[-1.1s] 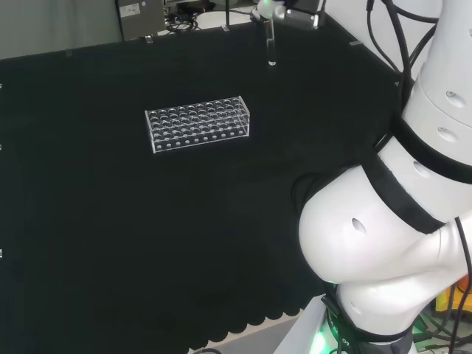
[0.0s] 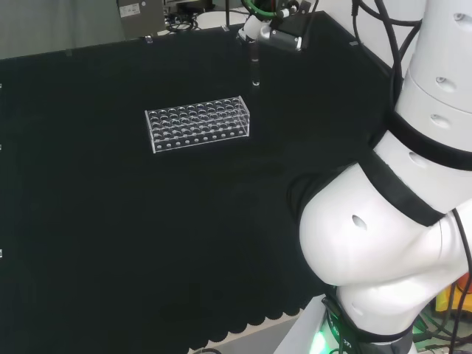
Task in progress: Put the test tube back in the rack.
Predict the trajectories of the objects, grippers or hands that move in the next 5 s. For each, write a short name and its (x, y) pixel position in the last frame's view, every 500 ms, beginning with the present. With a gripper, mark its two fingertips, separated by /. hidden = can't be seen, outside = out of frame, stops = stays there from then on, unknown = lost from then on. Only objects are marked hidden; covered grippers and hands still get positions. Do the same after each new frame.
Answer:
clear test tube: (254, 62) (243, 71) (241, 75) (240, 80) (240, 88) (241, 93) (241, 93) (241, 93) (241, 94) (241, 99) (240, 101)
robot gripper: (251, 45)/(248, 40) (239, 54)/(237, 49) (237, 58)/(235, 53) (236, 64)/(234, 59) (237, 73)/(235, 68) (237, 77)/(235, 72) (238, 77)/(236, 72) (238, 77)/(236, 72) (238, 78)/(235, 73) (238, 83)/(236, 78) (238, 85)/(236, 80)

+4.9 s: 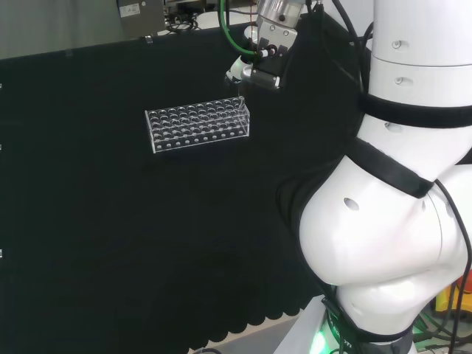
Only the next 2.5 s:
clear test tube: (240, 100) (240, 102) (240, 105) (238, 111) (235, 115) (234, 113)
robot gripper: (238, 85)/(236, 80) (238, 87)/(236, 82) (238, 91)/(236, 86) (236, 98)/(234, 93) (233, 103)/(230, 98) (233, 100)/(229, 93)

